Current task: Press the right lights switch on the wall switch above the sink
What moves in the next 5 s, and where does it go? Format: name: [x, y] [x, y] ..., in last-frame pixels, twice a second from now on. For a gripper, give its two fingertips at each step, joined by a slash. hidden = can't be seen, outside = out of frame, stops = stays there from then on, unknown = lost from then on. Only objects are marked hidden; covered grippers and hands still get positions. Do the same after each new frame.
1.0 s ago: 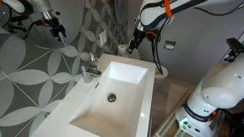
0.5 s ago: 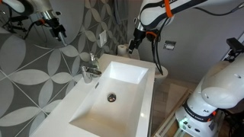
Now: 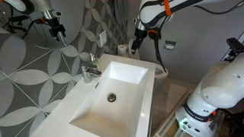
gripper: [138, 49]/[134, 54] [142, 41]/[141, 47] [137, 39]/[137, 42] [128, 39]/[128, 39] [123, 41]/[123, 41] [122, 41]/[122, 41] [116, 41]/[116, 41] [111, 41]/[111, 41] [107, 40]/[107, 40] [107, 40]/[107, 40] [108, 41]/[107, 43]

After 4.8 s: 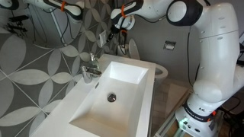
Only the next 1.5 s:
gripper: [107, 41]/[107, 42] [113, 40]/[110, 43] [121, 34]/[115, 39] [125, 30]/[116, 35]

